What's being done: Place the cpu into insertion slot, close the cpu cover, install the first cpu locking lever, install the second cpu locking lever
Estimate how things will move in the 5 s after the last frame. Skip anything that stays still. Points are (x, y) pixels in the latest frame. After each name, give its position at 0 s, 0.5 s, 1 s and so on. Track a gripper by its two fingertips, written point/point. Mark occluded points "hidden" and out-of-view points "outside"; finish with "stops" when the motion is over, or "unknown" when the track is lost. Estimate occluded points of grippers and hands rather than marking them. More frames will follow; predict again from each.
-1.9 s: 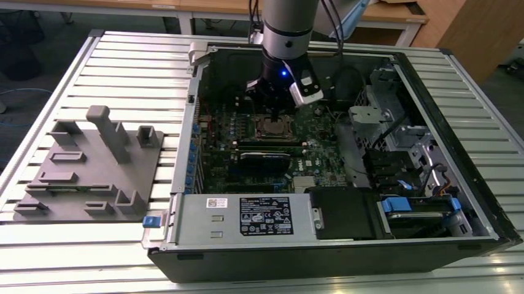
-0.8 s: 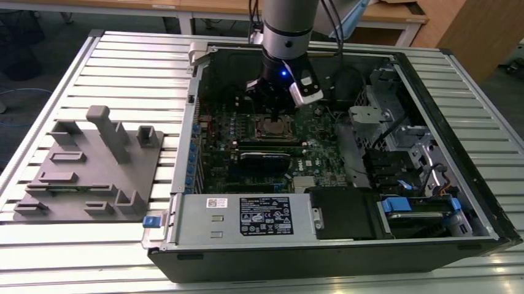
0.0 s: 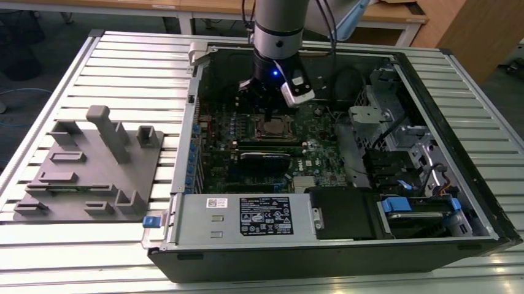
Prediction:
gripper: (269, 124)/(269, 124) (264, 124)/(263, 124) (261, 124)/(261, 124) (262, 122)/(261, 122) (262, 119)/(262, 119) (262, 118)/(262, 118) (257, 118)/(257, 118) (254, 118)/(254, 118) (252, 118)/(251, 118) (249, 117)/(249, 117) (248, 113)/(248, 113)

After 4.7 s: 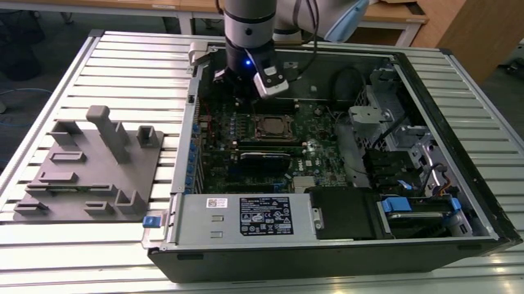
thin metal cpu locking lever: (252, 105) (252, 105) (252, 105) (252, 105) (252, 105) (256, 105) (262, 105) (264, 106) (266, 107) stops
gripper: (249, 116)/(248, 116) (248, 111)/(248, 111) (248, 109)/(247, 109) (247, 107)/(246, 107) (247, 106)/(246, 106) (251, 106)/(250, 106) (258, 106)/(258, 106) (263, 106)/(263, 106) stops

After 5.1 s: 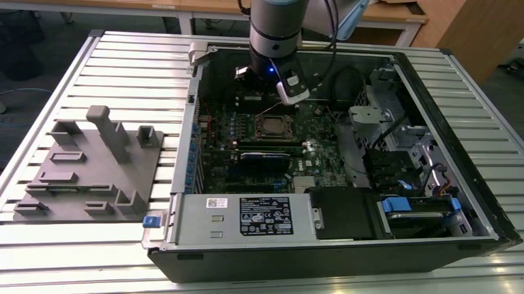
gripper: (265, 105)/(265, 105) (268, 106)/(268, 106) (270, 107)/(270, 107) (270, 108)/(270, 108) (270, 109)/(270, 109) stops

